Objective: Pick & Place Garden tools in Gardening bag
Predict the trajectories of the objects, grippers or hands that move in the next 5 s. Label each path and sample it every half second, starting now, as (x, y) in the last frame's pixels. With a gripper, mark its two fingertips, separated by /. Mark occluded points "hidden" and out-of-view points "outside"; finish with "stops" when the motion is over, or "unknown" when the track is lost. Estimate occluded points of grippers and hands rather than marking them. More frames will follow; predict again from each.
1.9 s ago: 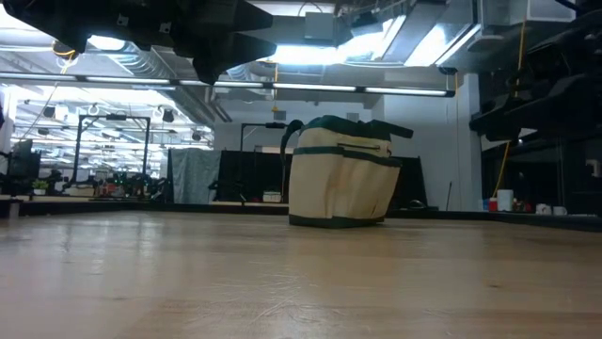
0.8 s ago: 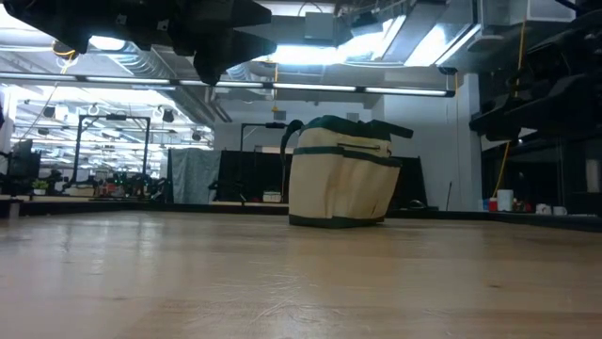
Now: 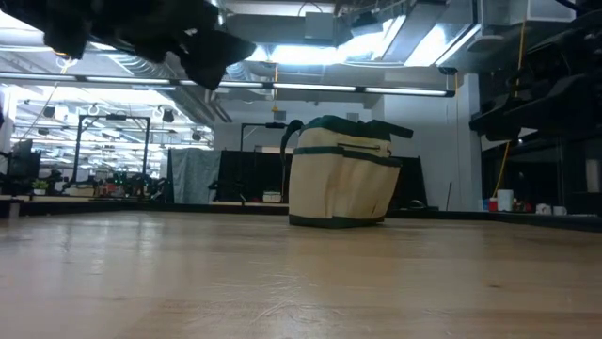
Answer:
green-handled pruning shears: hidden hidden hidden hidden hidden hidden hidden hidden (42, 172) (132, 104) (181, 64)
robot's left gripper: (251, 47)/(216, 17) (143, 19)/outside outside outside outside outside outside outside (60, 179)/(52, 178) (158, 120)/(153, 119) (209, 79)/(205, 77)

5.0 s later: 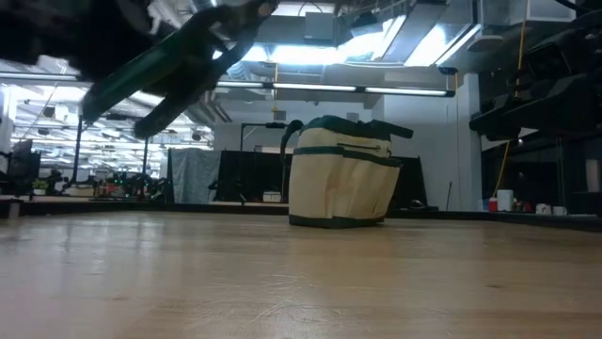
green-handled pruning shears: (181, 64) (218, 36) (235, 28) (266, 11) (299, 8) (344, 23) (363, 66) (366, 76) (357, 92) (357, 103) (357, 107)
robot's left gripper: (209, 79)/(205, 77) (250, 34)/(246, 32) (263, 26)/(261, 25) (291, 6)/(290, 6) outside (354, 26)/(354, 25) (369, 64)/(370, 63) (367, 80)/(368, 79) (357, 94)/(358, 94) (355, 105)/(356, 105) (353, 110)/(355, 110)

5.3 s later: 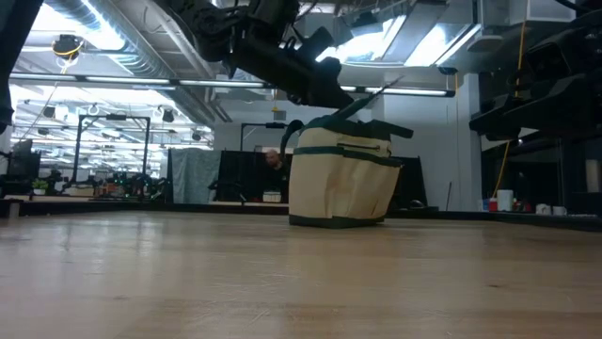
robot's left gripper: (354, 108)/(355, 108) (359, 97)/(360, 97) (358, 99)/(361, 99) (358, 97)/(363, 97) (359, 97)/(366, 96) (363, 95)/(369, 94) (359, 107)/(363, 107) (348, 120)/(352, 124) (337, 139)/(337, 144) (341, 161)/(339, 168) (333, 170)/(333, 171)

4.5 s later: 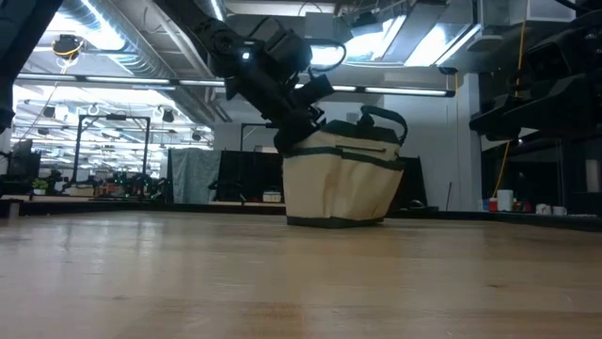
robot's left gripper: (341, 161)/(339, 168) (333, 170)/(333, 171) (334, 157)/(334, 157) (331, 161)/(330, 161) (340, 136)/(339, 135) (335, 87)/(328, 81) (318, 103)/(307, 96) (307, 91)/(299, 86) (218, 85)/(208, 78) (186, 90)/(178, 83) (175, 91)/(164, 86)

